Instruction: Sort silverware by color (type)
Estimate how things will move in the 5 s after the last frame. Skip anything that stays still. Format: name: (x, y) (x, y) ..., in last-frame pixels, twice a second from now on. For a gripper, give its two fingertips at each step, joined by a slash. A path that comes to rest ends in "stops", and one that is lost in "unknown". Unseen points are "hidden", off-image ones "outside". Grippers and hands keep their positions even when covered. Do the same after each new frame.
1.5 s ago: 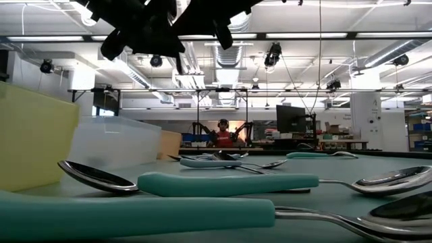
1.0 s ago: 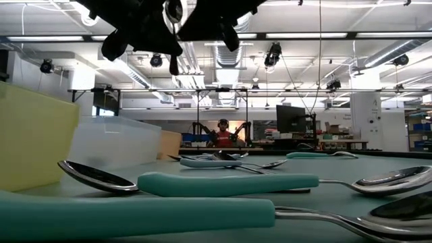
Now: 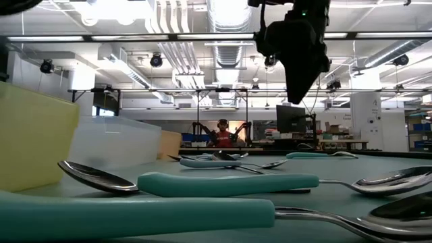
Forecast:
teal-handled fork: hidden hidden hidden hidden hidden hidden hidden hidden hidden (289, 84) (153, 39)
robot's left gripper: outside outside outside outside (100, 24)/(100, 15) (107, 15)/(107, 4) outside outside outside outside outside
robot's right gripper: (292, 112)/(296, 113) (295, 114)/(300, 115) (302, 114)/(308, 115) (412, 106)/(417, 106) outside outside outside outside outside (245, 84)/(245, 84) (149, 7)/(151, 10)

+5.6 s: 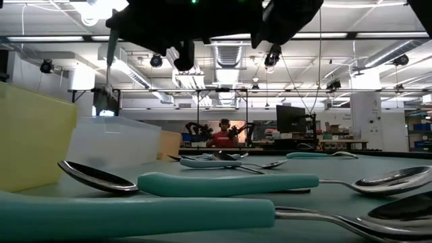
light-blue-handled spoon: (231, 164) (231, 164) (231, 164) (231, 164) (231, 164) (230, 163) (228, 162) (227, 161) (224, 97) (148, 78) (73, 85)
robot's left gripper: outside outside outside (141, 49)/(141, 37) (202, 73)/(202, 67) (212, 121)/(217, 122) (200, 158)/(202, 160) (199, 176)/(202, 176) (244, 93)/(247, 92) (121, 71)/(122, 70) (41, 108)/(42, 106)
robot's right gripper: (112, 36)/(119, 43) (139, 56)/(152, 68) (285, 44)/(292, 54) (337, 21)/(340, 35) (368, 38)/(366, 48) (366, 44)/(362, 52) (354, 46)/(352, 53) (347, 47)/(346, 53) (337, 48)/(338, 52) (332, 65)/(335, 69) (328, 91)/(335, 92)

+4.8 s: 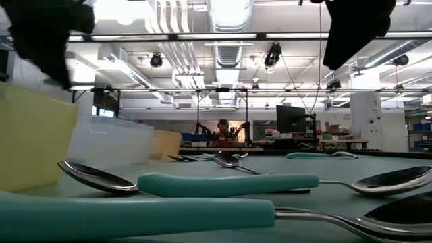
robot's left gripper: (64, 90)/(65, 89) (52, 93)/(51, 87) (98, 61)/(97, 53) (122, 33)/(122, 19) (143, 4)/outside (148, 15)/outside (150, 24)/(154, 8) stops
robot's right gripper: (327, 79)/(331, 81) (384, 108)/(394, 110) outside outside outside outside outside outside outside stops

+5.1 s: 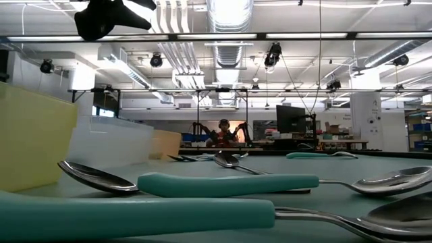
all-metal spoon: hidden hidden hidden (323, 58) (263, 35) (242, 26) (240, 20) (238, 10) hidden hidden hidden
robot's left gripper: (150, 24)/(154, 8) (152, 25)/(156, 9) (171, 23)/(176, 7) outside outside outside outside outside outside (148, 8)/(148, 8) outside
robot's right gripper: outside outside outside (310, 69)/(310, 69) (247, 36)/(247, 35) (231, 28)/(232, 28) (231, 27)/(232, 27) (226, 13)/(226, 13) outside outside outside/(232, 4)

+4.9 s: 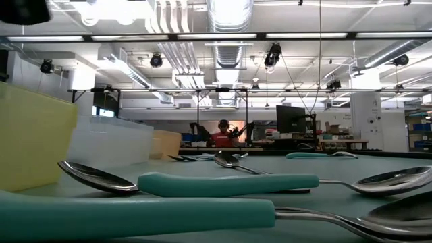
robot's right gripper: outside (225, 9)/(232, 19) (313, 89)/(319, 96) outside outside outside outside outside outside outside outside

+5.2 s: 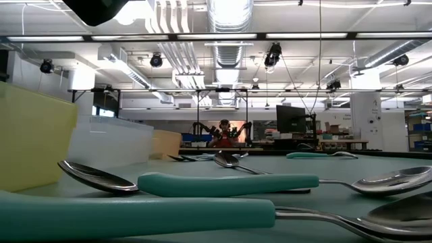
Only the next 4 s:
plastic-handled spoon: hidden hidden hidden (412, 65) (350, 48) (288, 31) (227, 14) stops
robot's left gripper: outside outside outside outside (173, 16)/(167, 1) outside outside outside outside
robot's right gripper: outside outside outside (416, 90)/(416, 91) (265, 18)/(265, 18) (225, 20)/(225, 20) (220, 16)/(220, 16) (220, 17)/(220, 17) (221, 13)/(222, 15)

